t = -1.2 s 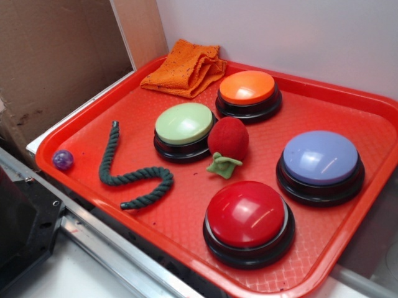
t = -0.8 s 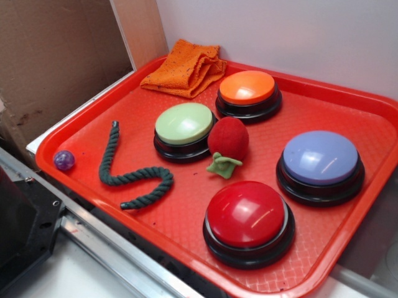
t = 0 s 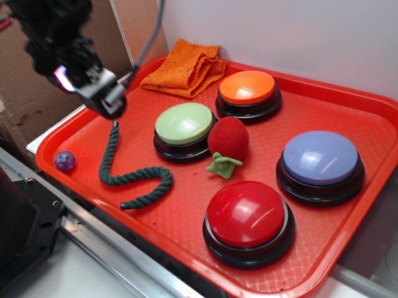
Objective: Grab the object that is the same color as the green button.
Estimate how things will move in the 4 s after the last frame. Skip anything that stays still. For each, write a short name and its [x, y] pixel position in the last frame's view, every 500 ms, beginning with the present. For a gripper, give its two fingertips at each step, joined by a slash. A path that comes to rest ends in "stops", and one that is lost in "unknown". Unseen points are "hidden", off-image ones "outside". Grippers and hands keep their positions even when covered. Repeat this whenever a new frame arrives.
dark green rope: [132, 176] [132, 176] [133, 178] [133, 180] [131, 181] [125, 160] [117, 124] [108, 88] [103, 67]
robot's right gripper: [83, 85]/[116, 104] [128, 129]/[158, 150] [147, 169]/[174, 190] [159, 184]/[186, 210] [163, 186]/[184, 204] [152, 189]/[166, 200] [138, 157]/[149, 163] [111, 77]/[122, 80] [99, 11]/[110, 12]

